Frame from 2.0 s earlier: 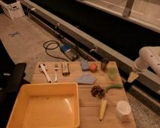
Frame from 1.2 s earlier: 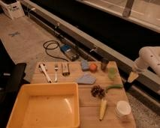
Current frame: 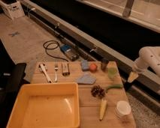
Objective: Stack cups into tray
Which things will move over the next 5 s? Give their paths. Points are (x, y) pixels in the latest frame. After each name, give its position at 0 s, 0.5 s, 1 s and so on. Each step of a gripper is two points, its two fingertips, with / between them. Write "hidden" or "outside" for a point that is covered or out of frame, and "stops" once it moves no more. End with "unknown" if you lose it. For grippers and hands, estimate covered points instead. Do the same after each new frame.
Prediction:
green translucent cup: (112, 73) (112, 73) (112, 73) (112, 73) (112, 73) (112, 73) (112, 73) (112, 73) (113, 71) (114, 67) (111, 60)
robot's right gripper: (129, 82)/(132, 68) (128, 80)/(130, 66) (119, 80)/(119, 66) (115, 84)/(113, 69) (114, 84)/(111, 70) (112, 83)/(110, 70) (113, 84)/(111, 71) (111, 80)/(111, 75) (112, 77)/(112, 76) (115, 71)/(115, 70) (112, 64)/(112, 63)

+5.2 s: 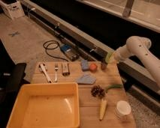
green translucent cup: (109, 58) (104, 56) (103, 56) (104, 57) (105, 58) (105, 59) (104, 62) stops
robot's right gripper: (110, 62)/(110, 61) (103, 60)/(103, 59) (103, 60)/(103, 60) (104, 61)/(104, 60) (104, 64)/(105, 60) (105, 68)/(106, 57) (106, 67)/(106, 57) (106, 67)/(107, 57) (106, 68)/(106, 58) (105, 70)/(105, 60) (103, 69)/(104, 62)

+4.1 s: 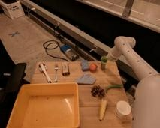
green translucent cup: (104, 62) (104, 62) (104, 62) (105, 62) (109, 60) (113, 59) (124, 65) (132, 71) (133, 73) (134, 75) (135, 78)
dark translucent cup: (104, 64) (104, 64) (104, 64) (104, 64) (108, 63) (112, 62) (123, 67) (131, 74) (132, 75) (133, 77) (133, 80)
robot's right gripper: (106, 68)/(106, 59) (105, 70)/(105, 60) (103, 69)/(104, 63) (103, 66)/(103, 65) (104, 65)/(104, 64) (113, 63)/(113, 62) (126, 70)/(126, 69) (135, 77)/(135, 76) (134, 77)/(134, 76) (135, 78)/(135, 77) (137, 84)/(136, 83)

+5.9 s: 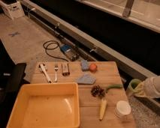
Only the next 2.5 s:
green translucent cup: (134, 87) (133, 91) (131, 94) (130, 97) (129, 98) (128, 99)
dark translucent cup: (132, 89) (131, 94) (130, 97) (128, 100) (127, 101) (126, 102)
robot's right gripper: (136, 94)/(136, 93) (135, 98)/(135, 97) (134, 102)/(134, 101) (132, 104)/(132, 103) (131, 107)/(130, 103) (134, 113)/(128, 98)

